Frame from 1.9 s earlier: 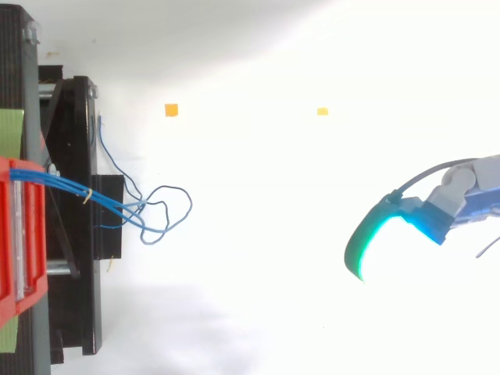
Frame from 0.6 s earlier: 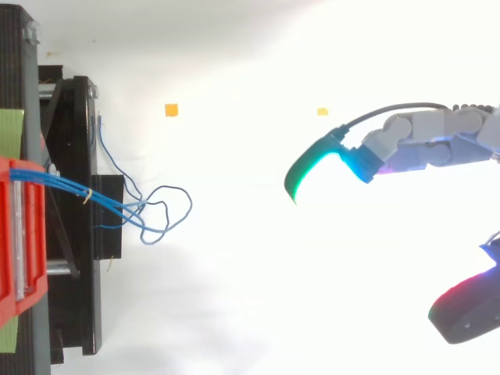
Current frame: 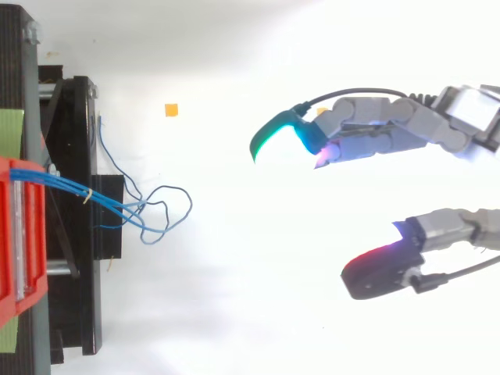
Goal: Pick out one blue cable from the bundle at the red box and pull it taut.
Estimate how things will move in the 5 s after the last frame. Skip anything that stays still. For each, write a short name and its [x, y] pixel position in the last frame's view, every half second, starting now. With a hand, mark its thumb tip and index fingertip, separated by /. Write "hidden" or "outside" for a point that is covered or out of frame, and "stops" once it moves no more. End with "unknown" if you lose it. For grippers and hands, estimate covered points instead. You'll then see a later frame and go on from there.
blue cable: [119, 209] [119, 209] [119, 209] [119, 209] [119, 209] [119, 209] [119, 209] [119, 210] [119, 216] [119, 220] [119, 215]
blue cable: [107, 203] [107, 203] [107, 203] [107, 203] [107, 203] [107, 203] [107, 204] [107, 204] [107, 210] stops
blue cable: [100, 199] [100, 199] [100, 199] [100, 199] [100, 199] [100, 199] [100, 200] [100, 201] [100, 206] stops
robot hand: [337, 267]/[262, 166] [300, 245]/[244, 147] [230, 251]/[184, 159] [175, 262]/[134, 177] [162, 267]/[123, 192] [135, 266]/[93, 198] [136, 265]/[89, 211] [134, 269]/[81, 222] [131, 289]/[74, 244] [130, 293]/[71, 253] [130, 277]/[78, 248]

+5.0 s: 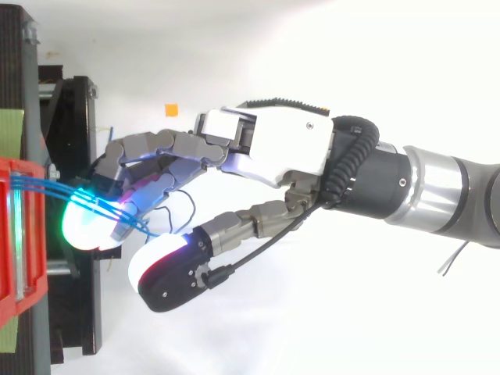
robot hand: [130, 277]/[78, 248] [130, 257]/[82, 228] [130, 255]/[84, 226] [130, 262]/[83, 240] [129, 255]/[88, 244] [129, 248]/[93, 248] [128, 240]/[100, 252] [127, 233]/[108, 256] [127, 234]/[110, 258] [128, 241]/[109, 261] [140, 263]/[112, 258]

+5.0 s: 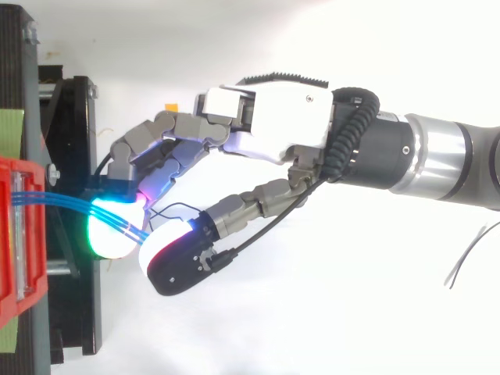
blue cable: [124, 221] [127, 223] [130, 219] [131, 218] [132, 217] [133, 215] [134, 208] [138, 200] [139, 203] [139, 203] [137, 210]
blue cable: [114, 220] [116, 220] [118, 218] [119, 216] [119, 215] [120, 213] [123, 209] [129, 206] [130, 209] [130, 209] [128, 216]
blue cable: [103, 216] [104, 216] [105, 215] [105, 215] [105, 216] [105, 216] [106, 217] [109, 222] [107, 226] stops
robot hand: [140, 263]/[112, 258] [145, 273]/[114, 259] [138, 256]/[119, 257] [142, 263]/[122, 257] [149, 274]/[125, 258] [145, 261]/[127, 256] [147, 255]/[133, 250] [163, 266]/[141, 245] [150, 241]/[141, 248] [135, 221]/[140, 247] [137, 232]/[137, 246]

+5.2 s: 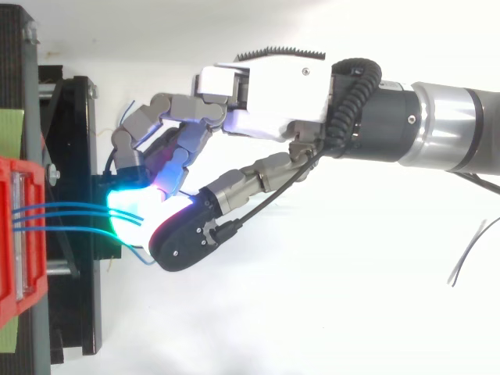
blue cable: [136, 216] [134, 224] [132, 229] [131, 228] [131, 224] [131, 225] [131, 226] [131, 226] [131, 225] [131, 233] [132, 231]
blue cable: [127, 220] [126, 226] [125, 230] [125, 230] [125, 231] [125, 232] [125, 233] [125, 234] [125, 235] [123, 248] [123, 247]
blue cable: [105, 227] [103, 229] [102, 230] [102, 229] [102, 229] [102, 228] [101, 226] [101, 226] [101, 227] [101, 238] [101, 237]
robot hand: [142, 245]/[135, 247] [151, 257]/[135, 247] [156, 264]/[134, 247] [145, 247]/[132, 245] [140, 223]/[131, 243] [157, 263]/[132, 242] [148, 254]/[132, 241] [145, 248]/[131, 241] [147, 231]/[130, 241] [160, 260]/[128, 249] [161, 253]/[128, 248]

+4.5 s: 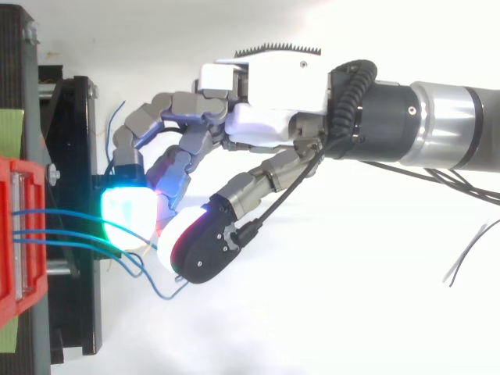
blue cable: [131, 233] [132, 231] [132, 229] [132, 227] [135, 224] [139, 221] [140, 218] [137, 217] [140, 217] [152, 214] [159, 205]
blue cable: [123, 248] [123, 247] [124, 247] [124, 247] [126, 243] [127, 240] [128, 237] [127, 237] [126, 240] stops
blue cable: [101, 238] [101, 237] [101, 237] [101, 236] [101, 234] [101, 231] stops
robot hand: [160, 260]/[128, 249] [161, 253]/[128, 248] [163, 246]/[129, 247] [164, 238]/[129, 246] [164, 223]/[131, 242] [164, 208]/[133, 238] [164, 198]/[135, 236] [165, 198]/[137, 236] [164, 194]/[137, 236] stops

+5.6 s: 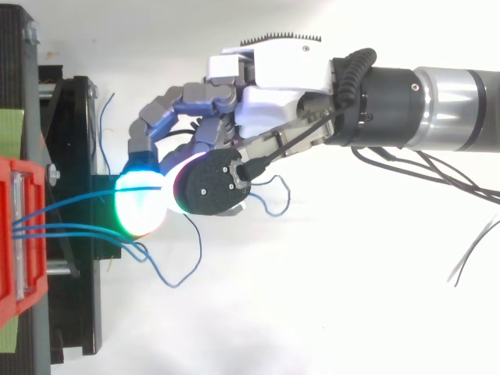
blue cable: [160, 192] [153, 178] [152, 170] [153, 159] [156, 160] [161, 157] [158, 152] [156, 149] [156, 153] [156, 155] [156, 158]
robot hand: [163, 191]/[140, 235] [160, 184]/[141, 231] [159, 156]/[143, 218] [158, 155]/[143, 201] [159, 163]/[143, 206] [163, 159]/[147, 203] [160, 152]/[147, 190] [157, 151]/[146, 183] [158, 160]/[147, 187] [159, 161]/[151, 189] [159, 161]/[154, 191]

